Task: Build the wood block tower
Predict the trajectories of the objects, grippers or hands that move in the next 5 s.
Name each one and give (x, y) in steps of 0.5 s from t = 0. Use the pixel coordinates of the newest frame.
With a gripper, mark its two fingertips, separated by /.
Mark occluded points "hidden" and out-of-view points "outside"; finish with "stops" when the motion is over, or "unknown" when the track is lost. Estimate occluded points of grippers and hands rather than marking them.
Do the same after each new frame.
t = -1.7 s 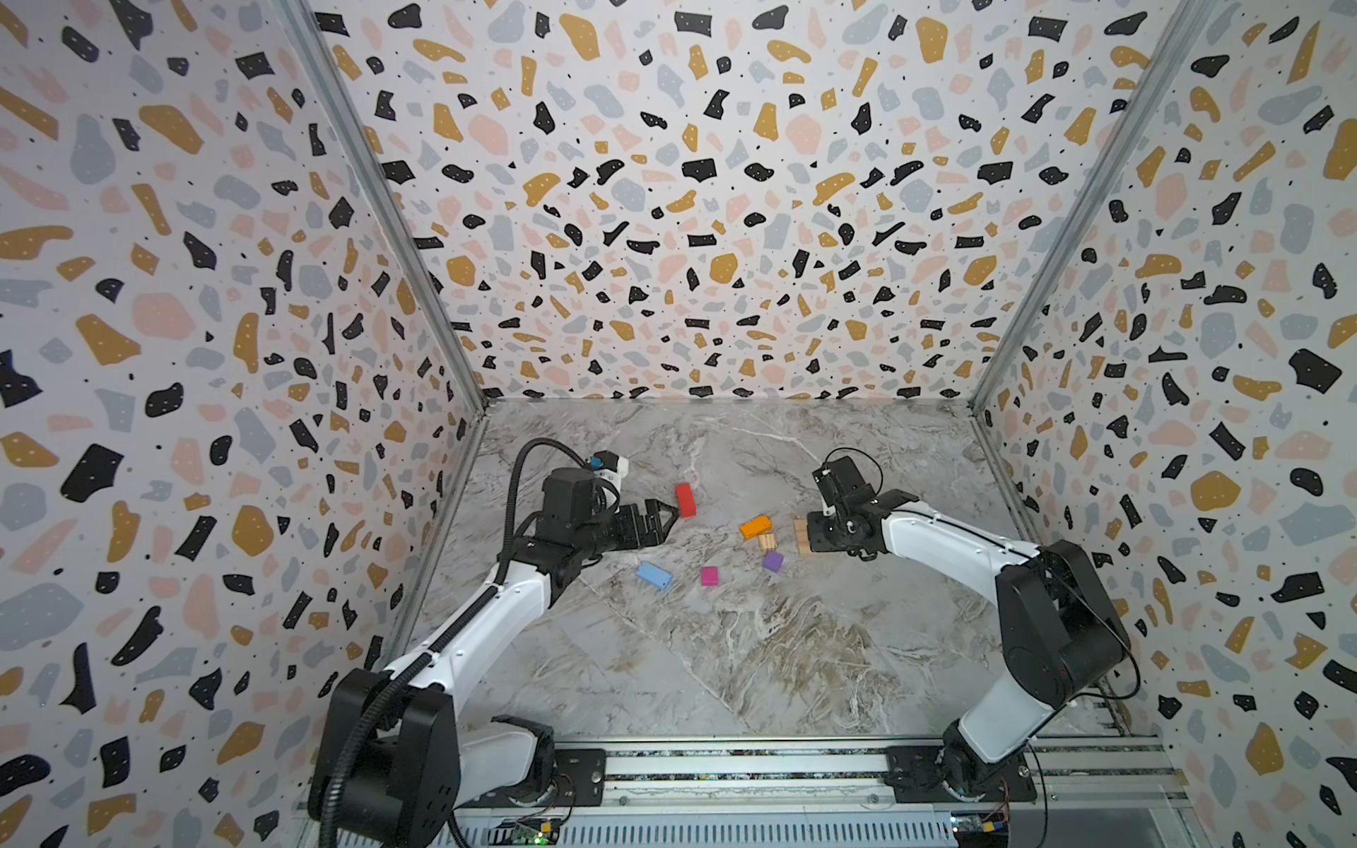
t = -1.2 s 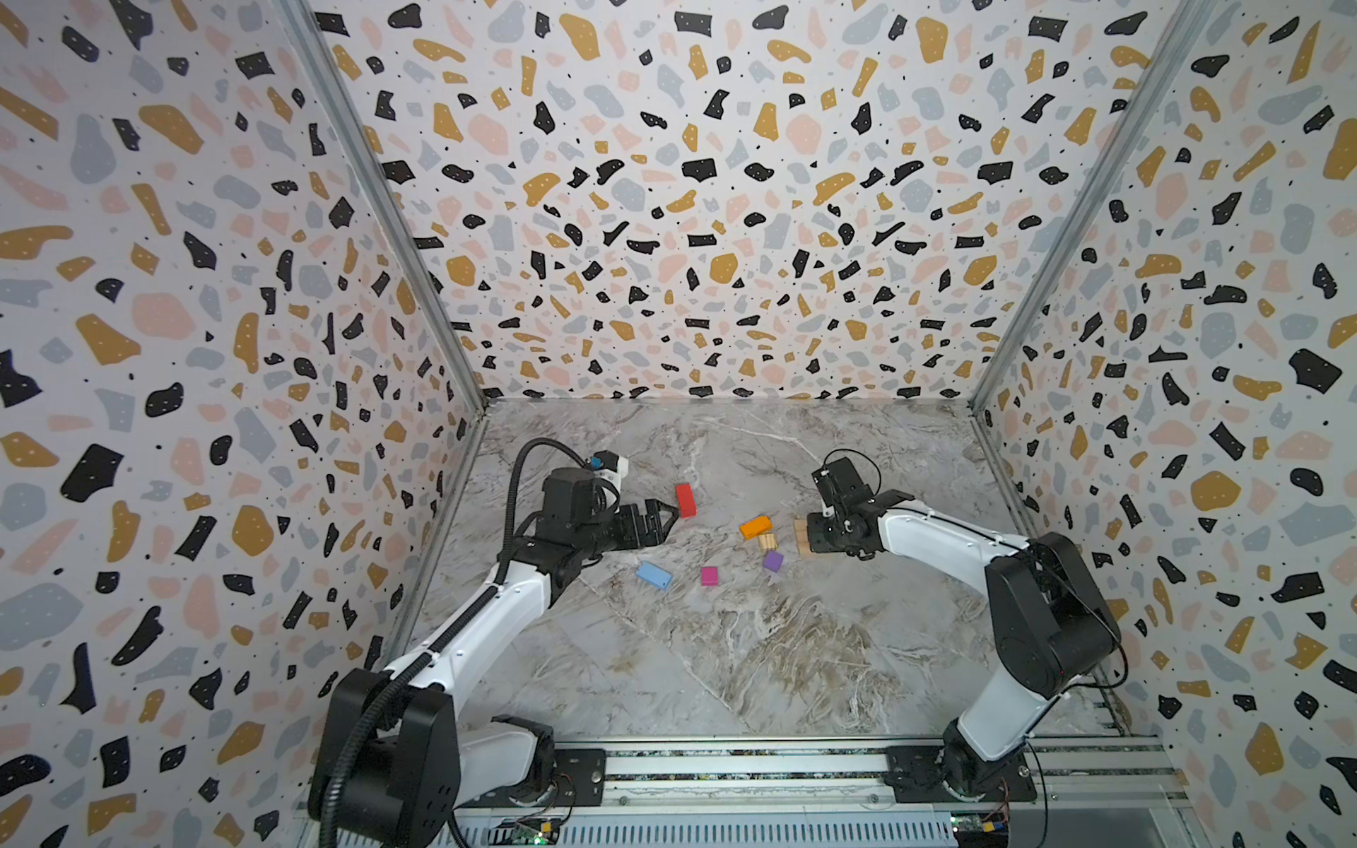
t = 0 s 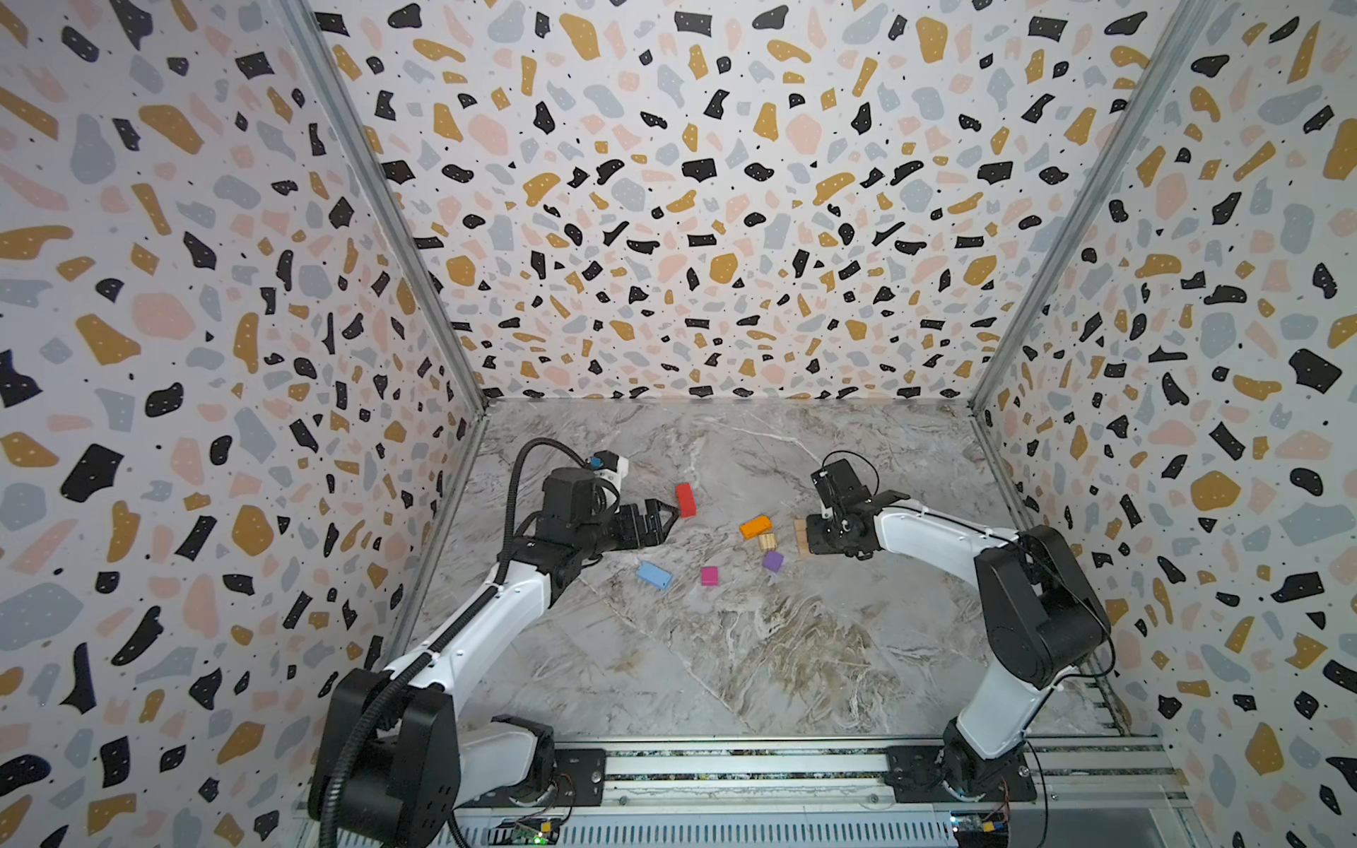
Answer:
robot's left gripper: (634, 518)/(676, 513) (634, 518)/(676, 513) (634, 518)/(676, 513) (634, 518)/(676, 513) (634, 518)/(676, 513) (626, 517)/(668, 510) (605, 517)/(648, 504) stops
robot's right gripper: (816, 540)/(831, 539) (816, 542)/(832, 541) (815, 542)/(832, 541) (813, 542)/(835, 541) (809, 525)/(842, 524) (782, 516)/(823, 508) (724, 557)/(752, 536) (678, 578)/(700, 552) (656, 585)/(674, 561) (650, 595)/(665, 574) (653, 589)/(664, 572)

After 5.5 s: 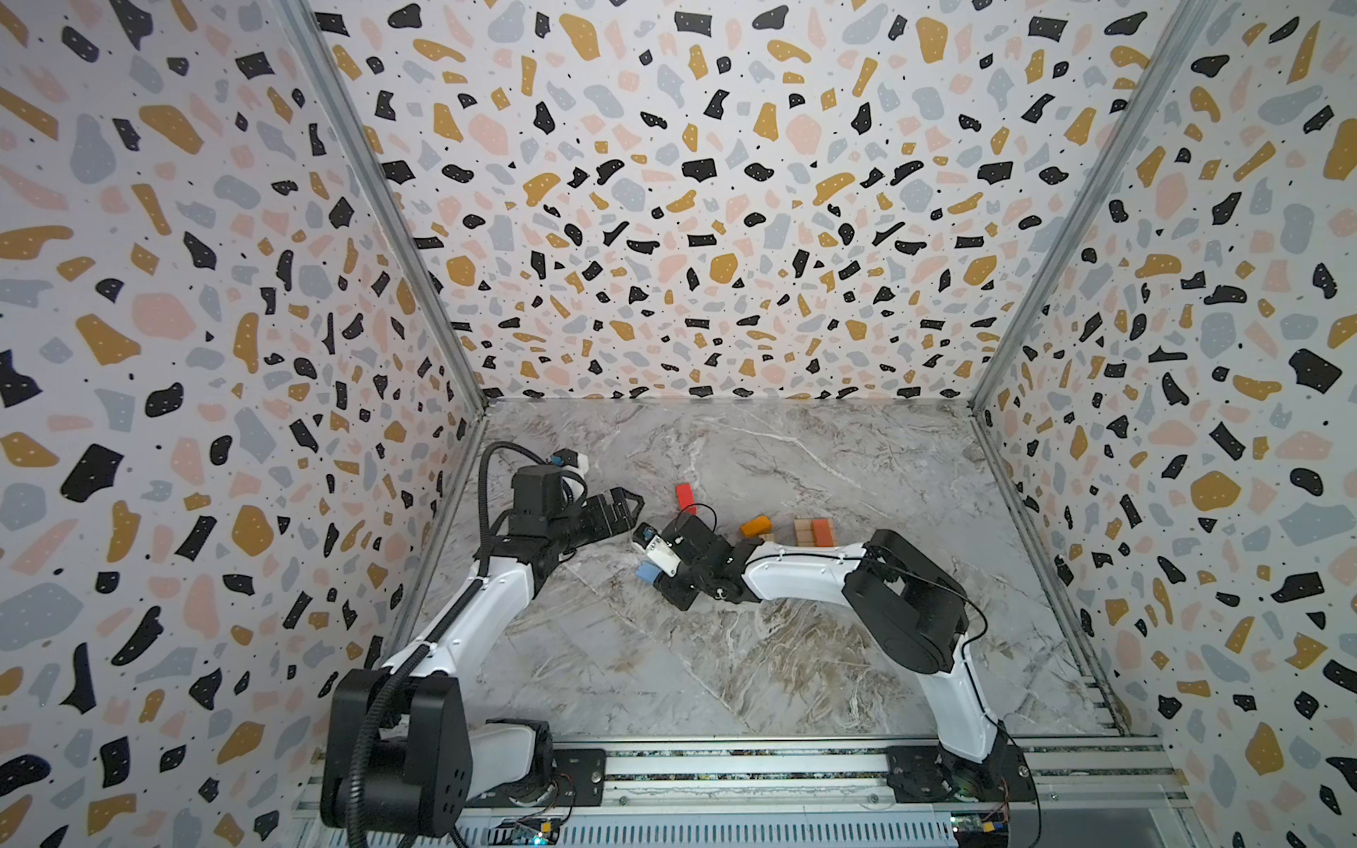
light blue rectangular block: (653, 575) (662, 569) (700, 543) (762, 523) hidden hidden hidden hidden hidden hidden hidden
robot's left gripper: (599, 516)/(641, 501) (599, 516)/(641, 501) (605, 517)/(645, 501) (623, 518)/(662, 506) (624, 518)/(664, 506) (628, 519)/(667, 508) (635, 522)/(674, 511) stops
robot's right gripper: (653, 589)/(665, 573) (656, 585)/(665, 573) (697, 543)/(710, 536) (761, 536)/(776, 534) (795, 532)/(811, 532) (801, 534)/(816, 533) stops

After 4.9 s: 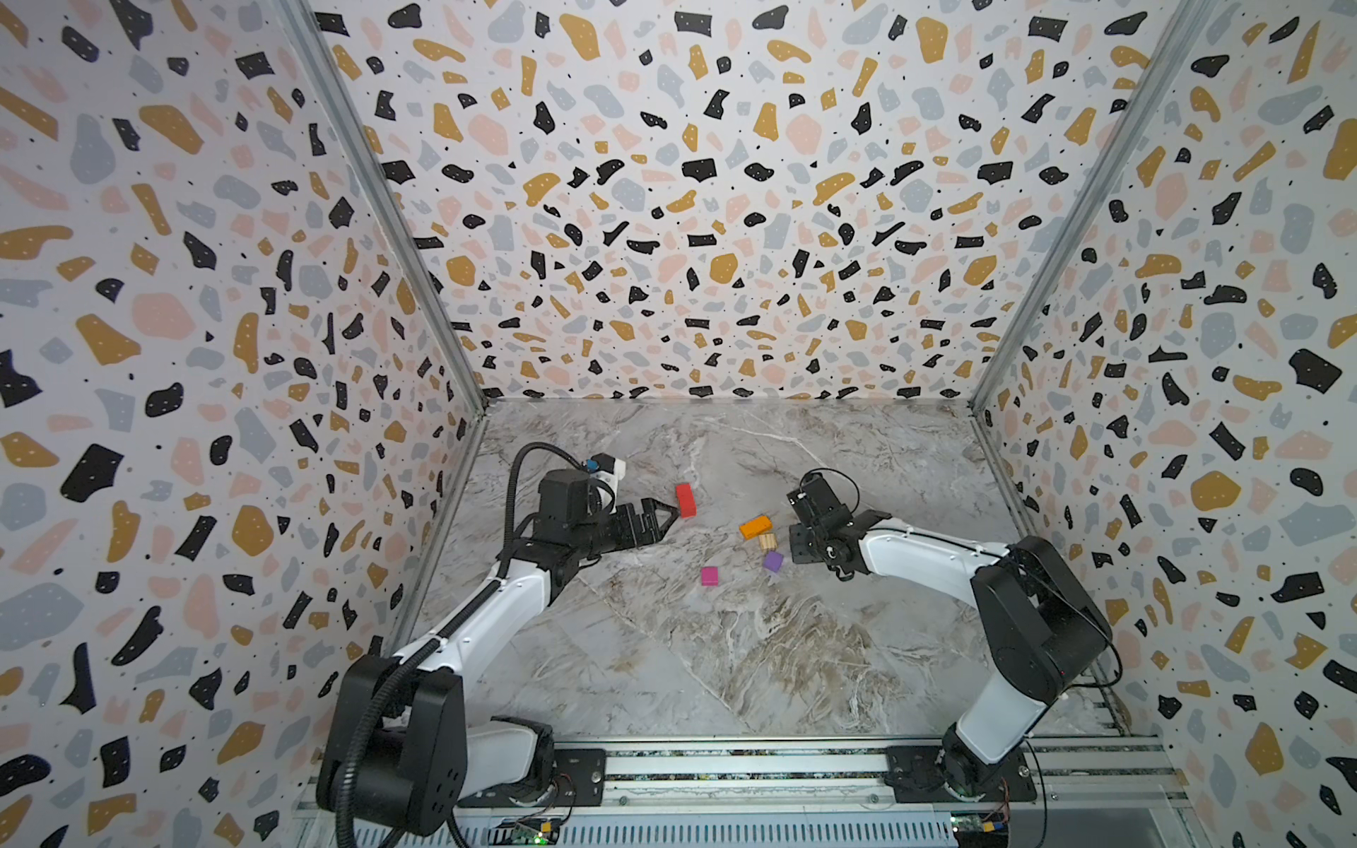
robot's left gripper: (638, 522)/(677, 513) (638, 522)/(677, 513) (638, 522)/(677, 513) (642, 524)/(681, 516) (678, 525)/(723, 522) (711, 535)/(758, 534) (729, 539)/(778, 539) (740, 546)/(789, 546) (746, 544)/(795, 544) stops
robot's right gripper: (803, 541)/(818, 540) (802, 541)/(819, 540) (802, 541)/(819, 540) (798, 539)/(824, 537) (813, 515)/(863, 515) (833, 513)/(883, 517) (838, 518)/(888, 523) (841, 522)/(890, 527) stops

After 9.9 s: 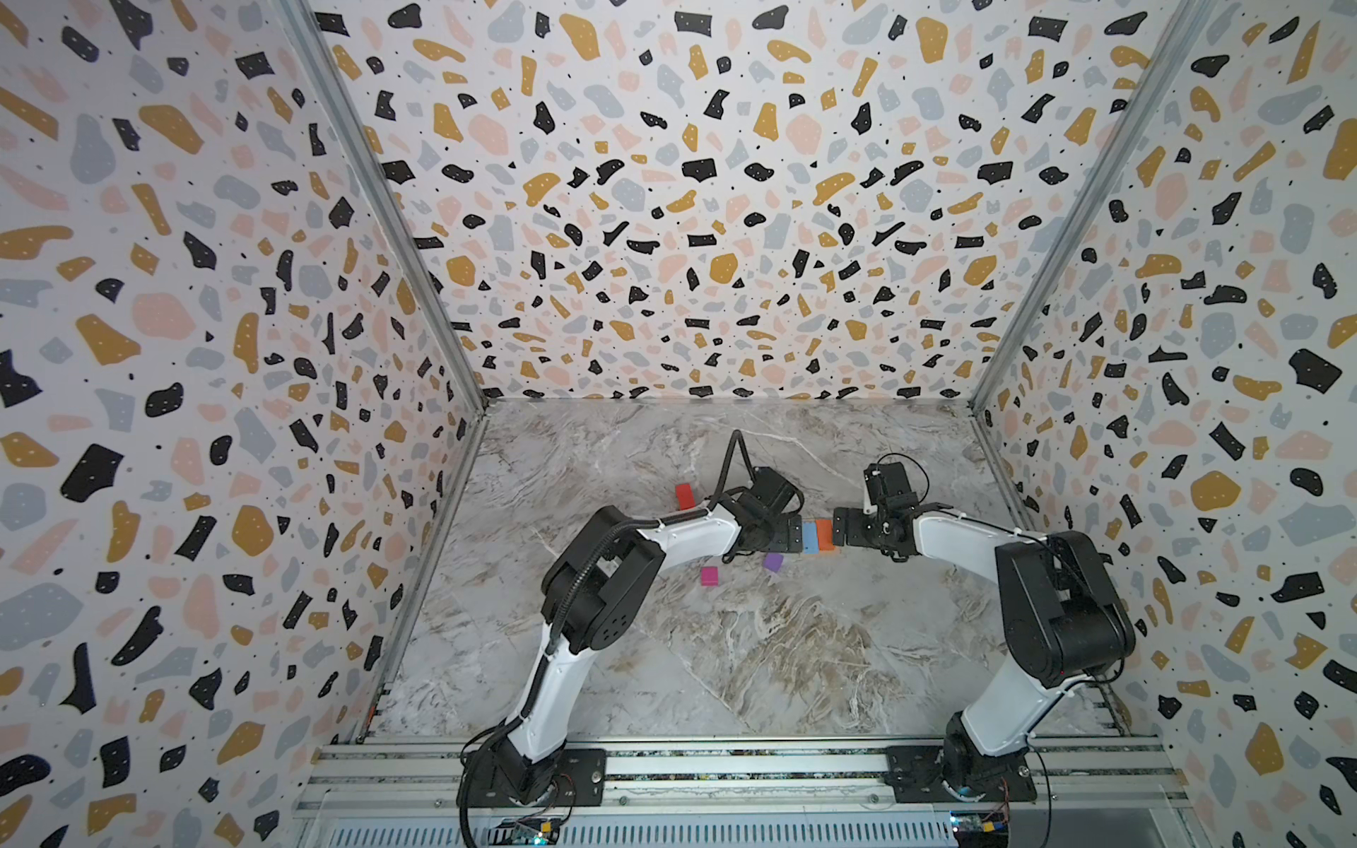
robot's right gripper: (836, 529)/(883, 534) (836, 525)/(883, 531) (836, 525)/(883, 531) (836, 525)/(882, 531) (835, 525)/(882, 531) (834, 525)/(880, 530) (839, 518)/(886, 524) (841, 516)/(890, 523) (838, 556)/(887, 562) (824, 565)/(873, 569) (821, 564)/(869, 569)

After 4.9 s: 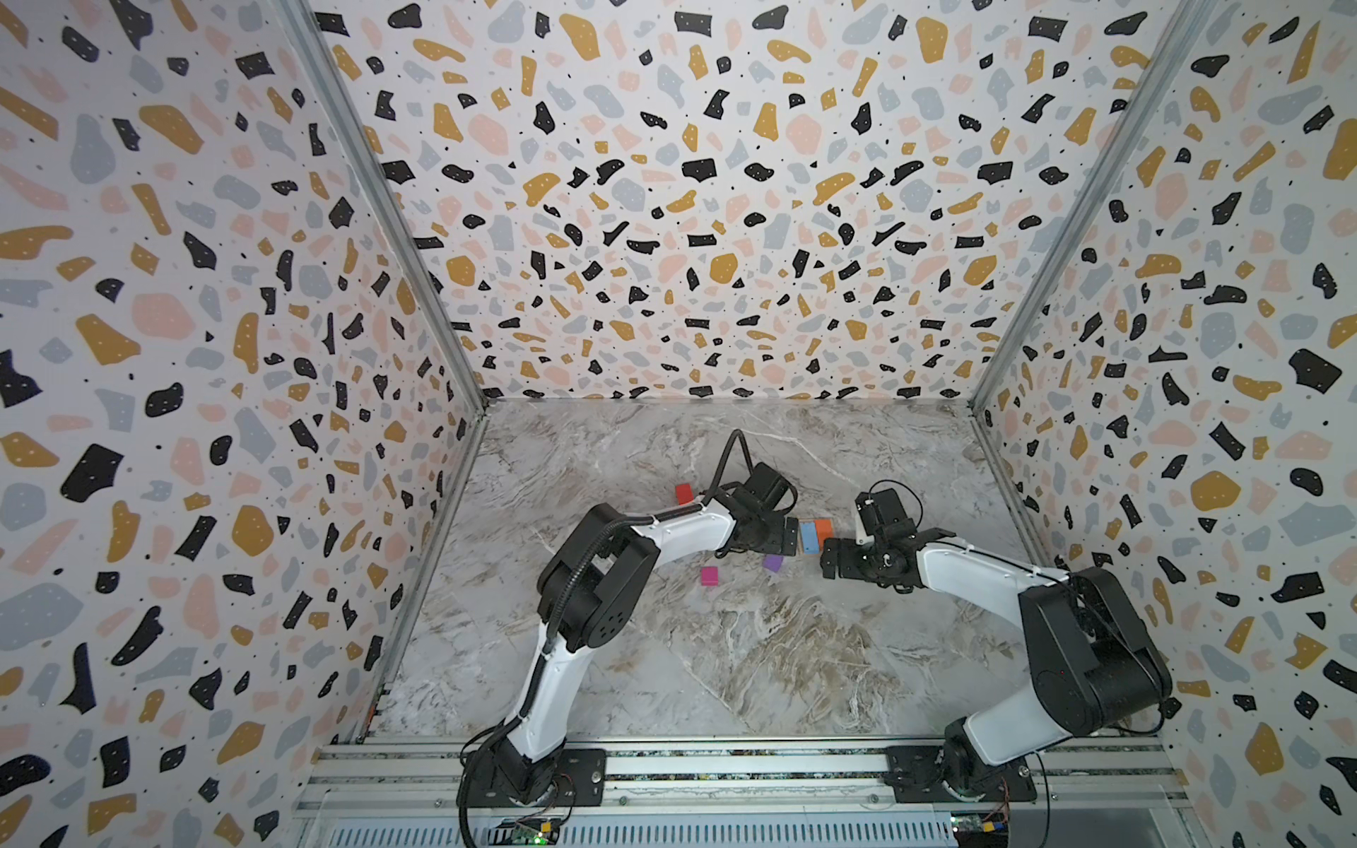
robot's right gripper: (822, 563)/(870, 568) (819, 562)/(866, 568) (816, 559)/(863, 565) (815, 557)/(862, 563) (815, 556)/(862, 562) (815, 555)/(861, 562) (815, 555)/(862, 561) (814, 552)/(861, 559) (814, 551)/(861, 558) (832, 526)/(880, 535) (849, 526)/(897, 537)

